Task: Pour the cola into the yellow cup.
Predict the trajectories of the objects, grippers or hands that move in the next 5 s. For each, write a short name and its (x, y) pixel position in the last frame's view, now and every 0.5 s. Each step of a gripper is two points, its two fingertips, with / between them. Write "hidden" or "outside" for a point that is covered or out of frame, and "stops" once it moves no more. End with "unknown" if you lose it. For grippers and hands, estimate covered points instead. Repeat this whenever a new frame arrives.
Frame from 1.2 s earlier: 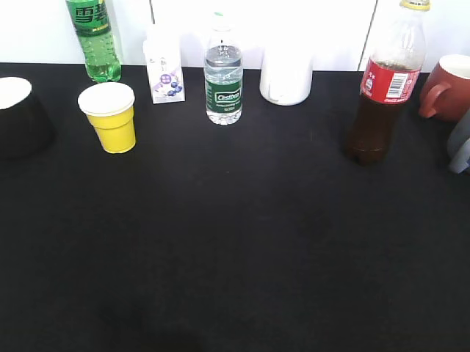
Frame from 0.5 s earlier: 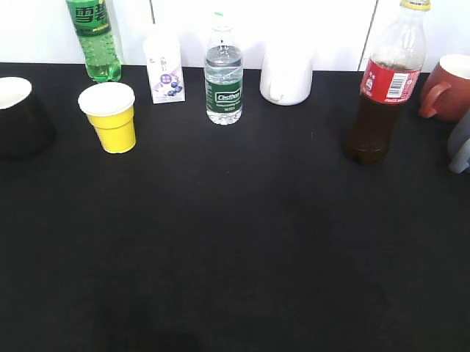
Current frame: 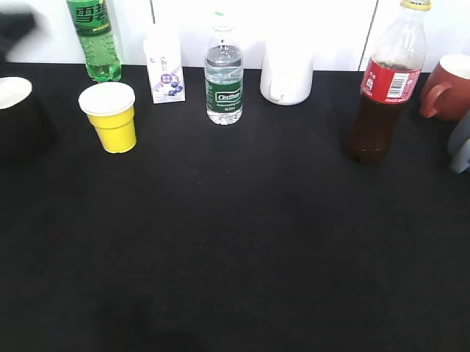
yellow paper cup: (110, 117) (110, 117) (110, 117) (116, 104) (123, 87) (128, 77) (128, 77) (128, 76) (132, 80) (174, 92) (241, 109)
cola bottle with red label: (386, 87) (386, 87) (386, 87) (386, 87) (386, 87) (386, 87) (386, 87) (386, 87) (378, 87) (380, 74) (394, 53)
robot's left gripper: outside/(39, 22) (54, 133)/(101, 139) (103, 132)/(142, 134) (114, 113)/(140, 116) (146, 92)/(170, 105) (147, 93)/(170, 106) (147, 93)/(171, 106) (147, 93)/(171, 106) (148, 93)/(171, 106) (212, 122)/(234, 143) (314, 143)/(340, 169)
robot's right gripper: outside outside outside outside outside outside (383, 138)/(426, 131) (363, 107)/(400, 104) (359, 101)/(386, 98) (354, 61)/(382, 33) (377, 55)/(401, 11)

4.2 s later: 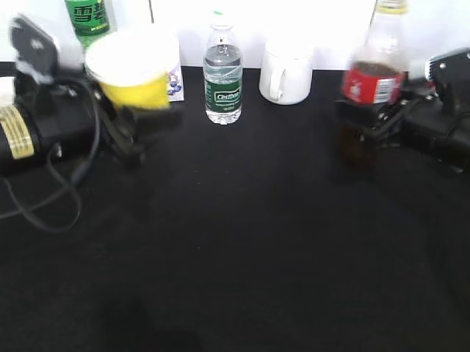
yellow paper cup: (134, 82) (200, 99) (267, 115) (305, 125) (288, 113) (265, 97) (170, 93) (114, 116) (112, 131) stops
cola bottle with red label: (372, 87) (386, 66) (400, 45) (409, 33) (412, 29) (414, 24) (415, 21) (416, 21) (413, 25) (404, 39) (386, 61)
robot's left gripper: (152, 97)/(175, 112) (277, 131)/(301, 154) (312, 144)/(338, 169) (304, 140)/(329, 164) (303, 141)/(327, 165) (293, 130)/(317, 152) (186, 94)/(208, 105) (116, 126)/(139, 132) (114, 142)/(143, 151) (66, 133)/(103, 147) (29, 96)/(71, 116)
robot's right gripper: (345, 105)/(371, 96) (362, 54)/(391, 18) (389, 50)/(412, 5) (397, 45)/outside (404, 39)/outside (385, 40)/(417, 5) (385, 33)/(417, 23) (385, 33)/(417, 23) (386, 33)/(418, 22) (349, 89)/(374, 84) (338, 112)/(371, 105)

